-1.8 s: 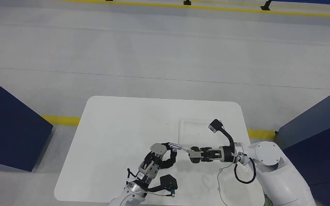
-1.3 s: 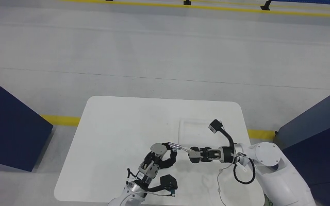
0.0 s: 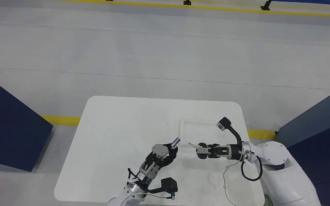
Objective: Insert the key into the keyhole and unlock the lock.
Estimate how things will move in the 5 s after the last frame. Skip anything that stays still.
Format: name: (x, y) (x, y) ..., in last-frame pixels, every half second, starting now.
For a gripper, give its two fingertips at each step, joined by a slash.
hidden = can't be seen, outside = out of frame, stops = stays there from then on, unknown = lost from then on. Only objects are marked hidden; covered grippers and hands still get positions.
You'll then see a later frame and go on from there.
black chain lock with silver cylinder: (168, 152) (167, 152) (168, 157) (169, 164) (166, 156) (163, 148) stops
silver key: (196, 147) (196, 147) (196, 147) (196, 148) (195, 149) (194, 150) (190, 150) (186, 150) (183, 150) stops
left gripper: (164, 145)/(163, 149) (163, 146)/(163, 150) (164, 149)/(163, 152) (165, 151)/(164, 153) (161, 145)/(160, 148) (156, 140)/(156, 143) stops
right gripper: (196, 150)/(196, 152) (196, 150)/(196, 152) (196, 150)/(196, 152) (196, 150)/(196, 152) (195, 151)/(195, 153) (194, 152)/(195, 154) (191, 152)/(191, 154) (187, 152)/(188, 154) (184, 152)/(185, 153) stops

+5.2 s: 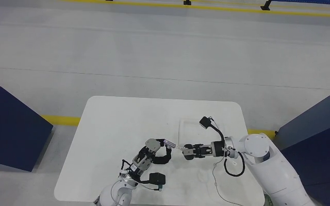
silver key: (181, 149) (180, 149) (180, 148) (179, 148) (178, 147) (178, 146) (179, 141) stops
right gripper: (182, 151)/(183, 153) (181, 151)/(182, 153) (180, 151)/(181, 153) (179, 150)/(179, 152) (177, 149)/(178, 151) (175, 148)/(176, 150) (177, 147)/(181, 149) (188, 144)/(191, 145) (187, 142)/(188, 144) (186, 141)/(187, 143) (183, 142)/(184, 144)

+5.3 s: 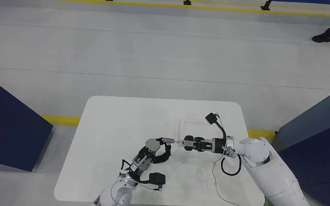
right gripper: (182, 143)/(183, 144) (179, 144)/(180, 146) (179, 146)/(180, 148) (178, 146)/(179, 148) (178, 146)/(179, 148) (178, 146)/(178, 148) (178, 146)/(178, 148) (177, 147)/(177, 149) (175, 146)/(175, 149) stops

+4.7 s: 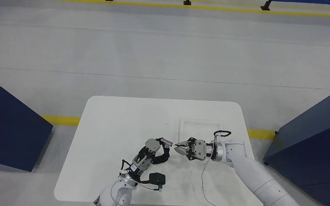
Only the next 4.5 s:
black chain lock with silver cylinder: (159, 150) (159, 150) (159, 150) (159, 150) (159, 151) (164, 154) stops
right gripper: (174, 145)/(174, 148) (175, 144)/(174, 148) (174, 144)/(173, 148) (174, 144)/(174, 148) (175, 144)/(175, 148) (175, 144)/(175, 148) (176, 143)/(176, 147) (187, 132)/(184, 154) (208, 123)/(200, 155) (221, 121)/(210, 152)

